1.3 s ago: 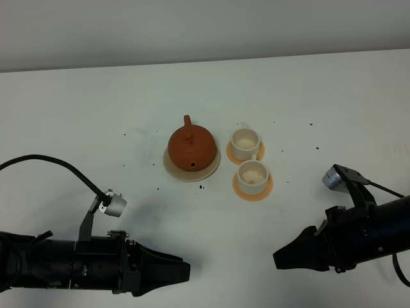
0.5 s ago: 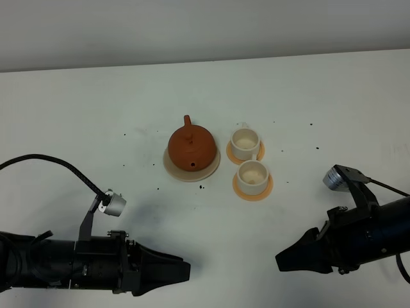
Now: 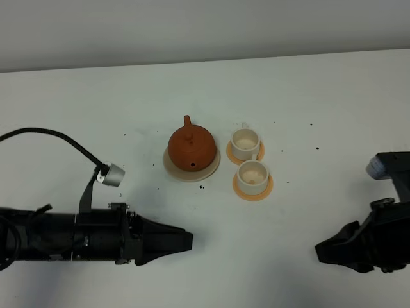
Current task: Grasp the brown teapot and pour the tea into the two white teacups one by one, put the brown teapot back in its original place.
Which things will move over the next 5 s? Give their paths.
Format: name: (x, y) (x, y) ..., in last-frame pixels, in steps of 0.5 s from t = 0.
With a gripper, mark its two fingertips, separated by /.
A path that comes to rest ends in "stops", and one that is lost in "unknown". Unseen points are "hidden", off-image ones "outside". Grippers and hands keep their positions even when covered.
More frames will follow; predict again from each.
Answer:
left gripper: (192, 245)/(192, 237) (181, 220)/(182, 212) (170, 194)/(172, 187) (159, 169)/(161, 162) (154, 143)/(156, 136) (156, 119)/(158, 111) (188, 99)/(192, 91) (228, 89)/(233, 81) (221, 113)/(226, 105) (210, 117)/(215, 110) (200, 121)/(204, 115)

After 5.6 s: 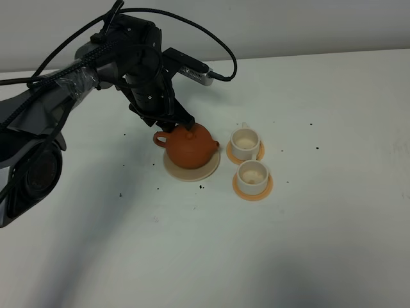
left gripper: (190, 128)/(193, 121) (186, 133)/(191, 125) (183, 135)/(188, 127) (182, 136)/(187, 129) (183, 135)/(187, 128) (183, 135)/(188, 127) (182, 136)/(187, 128) (175, 129)/(181, 120) (165, 142)/(181, 128) (158, 152)/(173, 136) (157, 159)/(165, 141)

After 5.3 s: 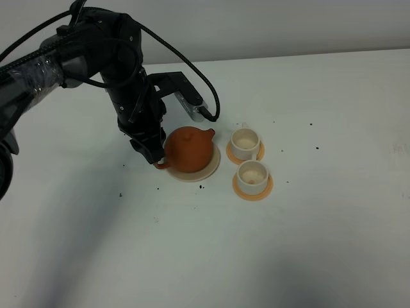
left gripper: (156, 162)/(161, 144) (164, 159)/(166, 142) (166, 161)/(164, 144) (167, 164)/(162, 147) (167, 167)/(161, 150) (169, 166)/(162, 151) (169, 165)/(163, 153) (169, 166)/(163, 155) (167, 166)/(162, 156) (164, 162)/(160, 153) (164, 157)/(161, 148)

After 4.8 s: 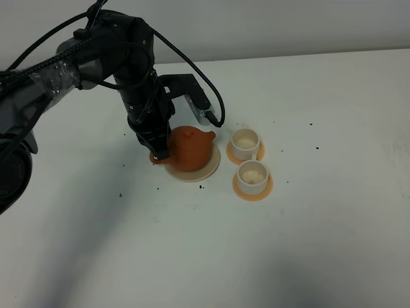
brown teapot: (187, 149) (191, 142) (191, 132) (194, 125) (201, 120) (208, 118) (213, 117) (212, 117) (209, 112) (215, 112) (212, 110)
left gripper: (163, 158)/(160, 150) (165, 154)/(162, 145) (165, 145)/(163, 136) (168, 134)/(167, 126) (175, 125)/(174, 118) (181, 118)/(181, 111) (186, 112)/(186, 106) (186, 109)/(186, 102) (183, 103)/(183, 97) (190, 100)/(190, 94) (189, 97)/(189, 91)

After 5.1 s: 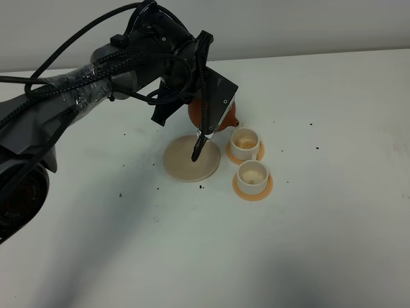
brown teapot: (212, 110) (211, 110) (212, 113) (213, 111) (214, 109) (216, 107) (217, 106) (219, 105) stops
left gripper: (188, 97)/(188, 90) (188, 94)/(188, 89) (192, 94)/(192, 89) (193, 92)/(193, 86) (195, 89)/(195, 84) (198, 87)/(198, 81) (201, 84)/(201, 79) (203, 82)/(203, 77) (206, 79)/(206, 73) stops

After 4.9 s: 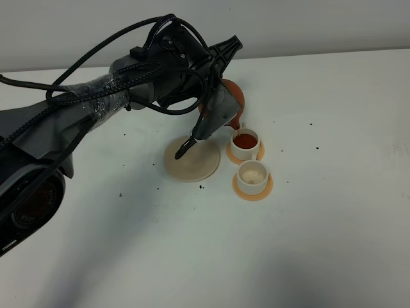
brown teapot: (222, 103) (223, 108) (220, 110) (210, 112) (203, 129) (200, 131) (199, 137) (197, 144) (195, 150) (193, 151) (204, 151)
left gripper: (207, 80)/(207, 74) (206, 87)/(206, 81) (199, 92)/(199, 86) (184, 102)/(184, 95) (173, 124)/(173, 117) (169, 131)/(168, 124) (166, 137)/(165, 130) (164, 143)/(163, 135) (162, 147)/(161, 140) (160, 147)/(160, 139) (172, 143)/(172, 135)

